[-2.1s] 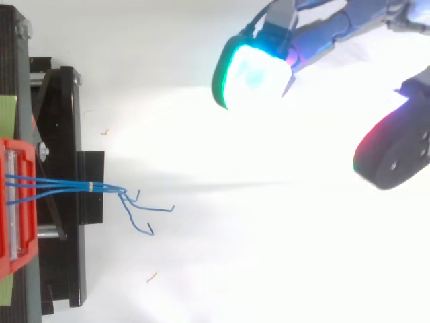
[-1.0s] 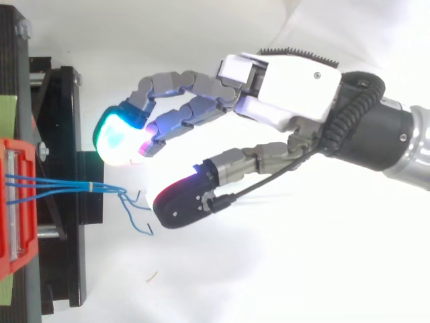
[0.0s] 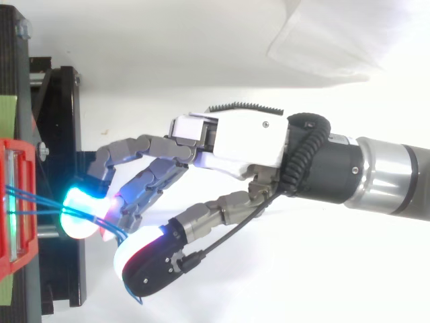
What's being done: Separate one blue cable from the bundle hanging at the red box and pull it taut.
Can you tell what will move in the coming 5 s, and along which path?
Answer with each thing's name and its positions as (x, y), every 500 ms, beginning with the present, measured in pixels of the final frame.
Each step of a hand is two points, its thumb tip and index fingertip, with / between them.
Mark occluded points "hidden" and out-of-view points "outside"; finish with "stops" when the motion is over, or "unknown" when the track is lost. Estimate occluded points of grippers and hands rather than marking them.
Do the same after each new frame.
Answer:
blue cable: (91, 221) (99, 234) (102, 229) (111, 204) (116, 180) (114, 181) (110, 184) (109, 194) (111, 201) (111, 201) (106, 194)
blue cable with white mark: (81, 213) (90, 226) (93, 222) (99, 201) (105, 178) (103, 178) (101, 184) (99, 193) (99, 199) (100, 203) (105, 206)
blue cable: (93, 220) (95, 232) (98, 227) (112, 206) (118, 184) (116, 184) (112, 189) (111, 199) (112, 207) (112, 212) (107, 216)
five-fingered robot hand: (121, 276)/(80, 234) (107, 276)/(81, 254) (101, 271)/(82, 252) (104, 248)/(87, 231) (99, 198)/(92, 211) (101, 199)/(93, 211) (97, 202)/(95, 213) (104, 222)/(96, 222) (105, 229)/(100, 229) (104, 233)/(102, 230) (119, 251)/(105, 228)

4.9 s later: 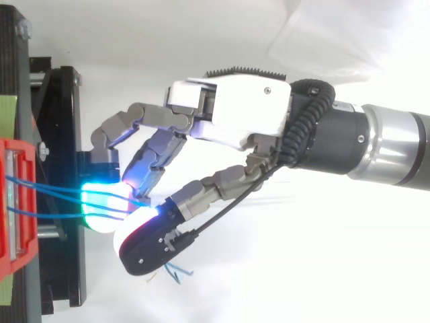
blue cable: (105, 195) (109, 190) (103, 189) (96, 188) (107, 189) (112, 192) (112, 193) (113, 193) (111, 192) (106, 190) (105, 191)
blue cable with white mark: (103, 207) (113, 205) (112, 204) (107, 201) (108, 202) (109, 206) (108, 207) (108, 205) (107, 204) (106, 206) (105, 209)
blue cable: (106, 217) (111, 213) (107, 216) (101, 215) (108, 217) (111, 220) (105, 224) (96, 229) (90, 231) stops
five-fingered robot hand: (120, 254)/(103, 229) (112, 237)/(110, 226) (117, 247)/(112, 226) (134, 262)/(118, 223) (116, 239)/(114, 225) (111, 235)/(113, 227) (110, 232)/(113, 227) (106, 220)/(114, 227) (106, 215)/(115, 225) (110, 220)/(115, 219) (113, 226)/(117, 221)

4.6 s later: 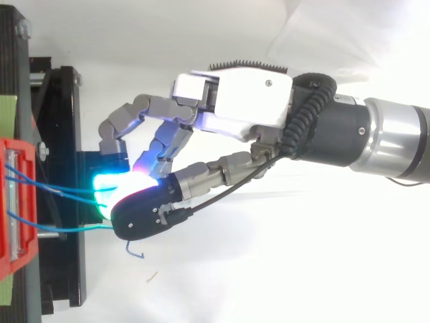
blue cable: (105, 189) (105, 192) (105, 194) (100, 195) (95, 195) (95, 195) (97, 192) (98, 192) (109, 193) (107, 196) (107, 199)
blue cable with white mark: (105, 206) (104, 210) (103, 214) (102, 216) (102, 217) (103, 217) (104, 219) (104, 223) (91, 219) (87, 220) (86, 224)
five-fingered robot hand: (111, 221)/(116, 218) (113, 227)/(118, 222) (116, 233)/(120, 227) (121, 242)/(122, 227) (126, 249)/(123, 227) (125, 250)/(123, 227) (124, 248)/(122, 225) (126, 251)/(120, 223) (104, 205)/(118, 224) (106, 213)/(118, 223) (110, 217)/(116, 221)

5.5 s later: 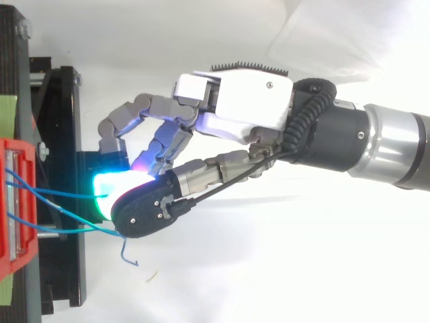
blue cable: (109, 196) (109, 195) (109, 194) (109, 194) (111, 195) (112, 196) (113, 197) (114, 198) (117, 199) stops
five-fingered robot hand: (111, 217)/(116, 218) (110, 209)/(115, 218) (109, 201)/(114, 218) (109, 200)/(114, 218) (109, 209)/(116, 218) (112, 211)/(117, 218) (114, 213)/(116, 218) (115, 214)/(115, 219) (116, 215)/(116, 219) (117, 214)/(118, 220) (120, 216)/(121, 221)

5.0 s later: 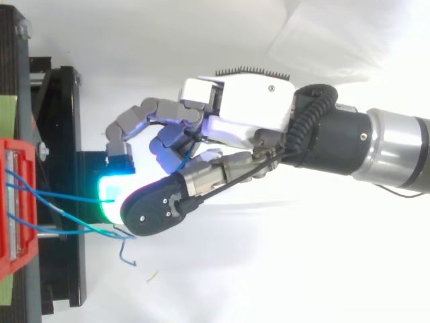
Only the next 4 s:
blue cable: (118, 201) (143, 188) (148, 187) stops
blue cable with white mark: (80, 222) (95, 210) (97, 214) stops
five-fingered robot hand: (120, 216)/(121, 221) (180, 204)/(177, 204) (194, 204)/(187, 202) stops

